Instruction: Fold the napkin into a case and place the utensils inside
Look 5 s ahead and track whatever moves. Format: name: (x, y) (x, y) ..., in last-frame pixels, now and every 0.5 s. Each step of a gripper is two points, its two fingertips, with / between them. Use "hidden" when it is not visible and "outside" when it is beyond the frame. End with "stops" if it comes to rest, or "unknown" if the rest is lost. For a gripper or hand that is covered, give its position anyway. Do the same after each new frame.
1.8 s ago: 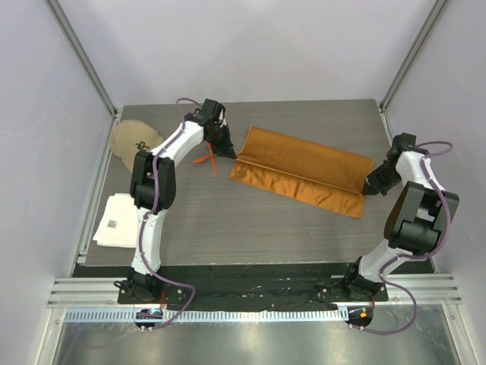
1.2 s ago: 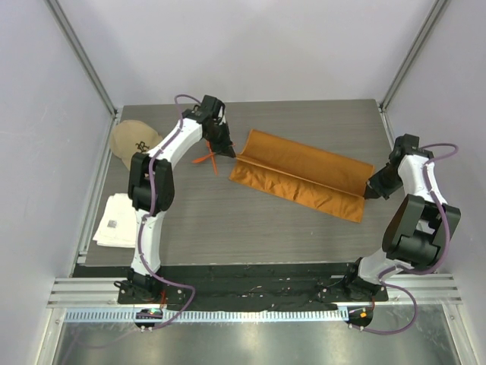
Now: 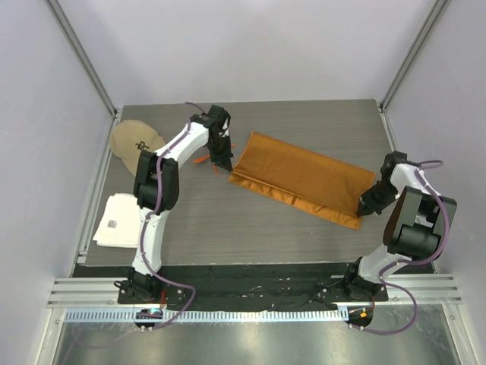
robot's left gripper: (231, 169)/(231, 169) (230, 172)/(231, 172) (229, 177)/(230, 177) (232, 169)/(232, 169) (231, 164)/(232, 164) (230, 170)/(230, 170) (229, 176)/(229, 176) (229, 177)/(229, 177) (224, 178)/(231, 177) (235, 167)/(237, 167) (236, 181)/(236, 181)
robot's right gripper: (359, 216)/(359, 216) (358, 218)/(358, 218) (357, 221)/(357, 221) (359, 219)/(359, 219) (366, 212)/(366, 212) (362, 216)/(362, 216) (357, 225)/(357, 225) (356, 227)/(356, 227) (355, 226)/(360, 231) (354, 213)/(361, 219) (360, 226)/(360, 227)

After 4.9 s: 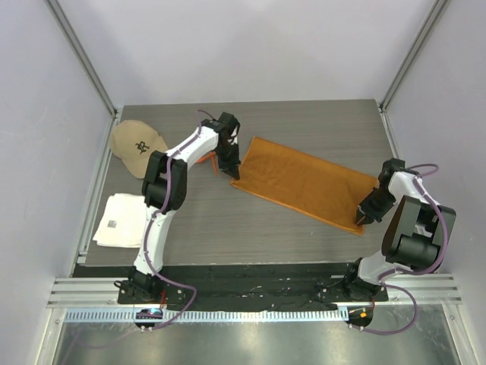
orange cloth napkin: (305, 186) (305, 187) (302, 188) (301, 188) (301, 188) (301, 187) (301, 186) (301, 185) (300, 185) (297, 187) (305, 198)
robot's left gripper: (238, 178)/(239, 178) (235, 181)/(236, 181) (231, 187)/(232, 187) (270, 151)/(270, 151) (276, 148)/(276, 148) (257, 138)/(257, 138) (254, 134)/(254, 134) (284, 154)/(284, 154) (265, 149)/(265, 149) (265, 150)/(265, 150) (286, 168)/(286, 168)
robot's right gripper: (357, 223)/(359, 225) (360, 233)/(360, 233) (362, 187)/(370, 193) (312, 166)/(312, 166) (304, 162)/(304, 162) (304, 161)/(304, 161) (304, 160)/(304, 160) (304, 159)/(304, 159) (329, 160)/(329, 160) (359, 170)/(359, 170) (328, 176)/(328, 176)

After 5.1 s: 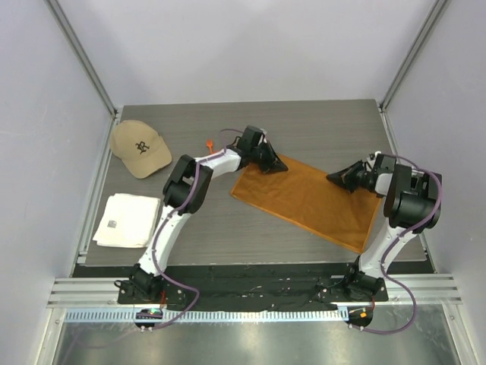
orange cloth napkin: (306, 199) (293, 189) (292, 189) (292, 188) (292, 188) (292, 188) (292, 188) (296, 190) (309, 193) (322, 193) (306, 189)
robot's left gripper: (285, 168)/(285, 168) (266, 157)/(266, 157) (264, 155)/(264, 155) (264, 159)/(266, 158) (260, 155)/(265, 153) (246, 170)/(251, 168) (244, 174)/(248, 173) (239, 173)/(243, 172) (235, 176)/(239, 175) (240, 177)/(244, 176) (241, 176)/(245, 174)
robot's right gripper: (329, 177)/(329, 177) (346, 178)/(346, 178) (363, 170)/(363, 170) (364, 184)/(367, 189) (358, 195)/(371, 204) (353, 209)/(367, 217) (347, 209)/(360, 216) (354, 214)/(356, 216) (371, 216)/(371, 216) (380, 194)/(380, 194) (320, 177)/(320, 177)

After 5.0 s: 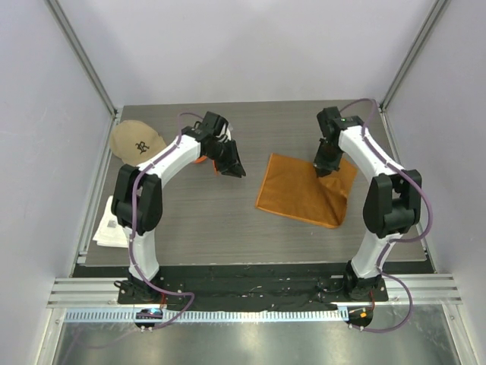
orange cloth napkin: (306, 189) (300, 189) (294, 188) (290, 188) (289, 188) (289, 189) (287, 188) (286, 188) stops
robot's left gripper: (241, 176)/(245, 174) (242, 177)/(245, 175) (246, 186)/(250, 185) (246, 189)/(249, 188) (246, 191)/(249, 190) (246, 191)/(248, 190) (240, 191)/(247, 189) (249, 186)/(253, 185) (250, 203)/(253, 202) (258, 184)/(262, 182) (276, 159)/(277, 159)
robot's right gripper: (320, 177)/(320, 177) (290, 174)/(290, 174) (279, 175)/(279, 175) (270, 176)/(270, 176) (267, 181)/(267, 181) (265, 182)/(265, 182) (263, 177)/(274, 185) (292, 200)/(294, 201) (305, 222)/(305, 222) (307, 181)/(312, 186) (306, 169)/(306, 169)

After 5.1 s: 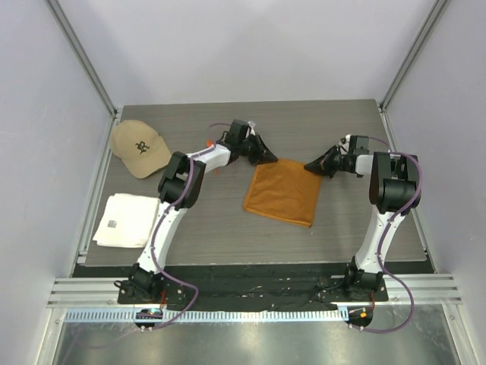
orange cloth napkin: (283, 190) (287, 186) (290, 184) (290, 184) (291, 183) (299, 177) (301, 176) (301, 176) (295, 190) (292, 204) (290, 203)
robot's left gripper: (276, 159)/(276, 159) (267, 150)/(268, 150) (262, 144)/(264, 142) (281, 161)/(282, 161) (270, 174)/(272, 174) (270, 177)/(271, 177) (273, 192)/(274, 191) (271, 197)/(272, 197) (292, 225)/(293, 225) (288, 204)/(290, 203) (259, 202)/(261, 202)
robot's right gripper: (306, 167)/(306, 167) (317, 166)/(317, 166) (324, 161)/(325, 163) (326, 160)/(326, 162) (325, 163)/(326, 164) (324, 153)/(330, 159) (322, 193)/(322, 193) (332, 204)/(332, 204) (333, 185)/(333, 185) (326, 170)/(331, 173) (316, 201)/(318, 203)

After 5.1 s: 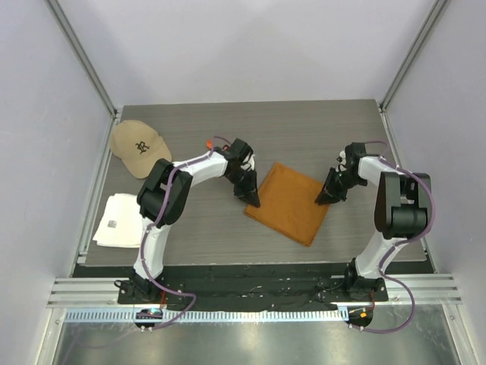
robot's left gripper: (258, 205)/(259, 205) (266, 219)/(268, 218) (264, 200)/(268, 200) (262, 203)/(265, 202) (259, 204)/(264, 204) (243, 202)/(255, 202) (235, 195)/(251, 196) (226, 175)/(243, 172) (238, 176)/(248, 173) (244, 195)/(246, 195) (259, 213)/(259, 213)
robot's right gripper: (316, 202)/(319, 203) (313, 171)/(321, 176) (328, 213)/(334, 217) (328, 222)/(332, 224) (327, 221)/(330, 223) (327, 219)/(330, 221) (327, 220)/(327, 220) (299, 181)/(299, 181) (272, 168)/(272, 168) (265, 172)/(265, 172) (263, 172)/(263, 172)

